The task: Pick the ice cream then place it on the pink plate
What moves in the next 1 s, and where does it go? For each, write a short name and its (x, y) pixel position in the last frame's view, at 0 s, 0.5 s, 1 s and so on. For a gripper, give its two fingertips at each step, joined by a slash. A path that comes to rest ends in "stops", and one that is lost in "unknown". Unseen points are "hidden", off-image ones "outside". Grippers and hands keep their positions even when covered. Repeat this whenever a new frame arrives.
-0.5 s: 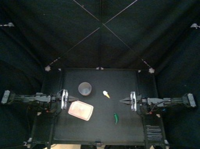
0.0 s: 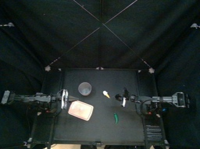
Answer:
right gripper: (116, 99)/(116, 96) (104, 100)/(108, 93) (105, 97)/(109, 93)

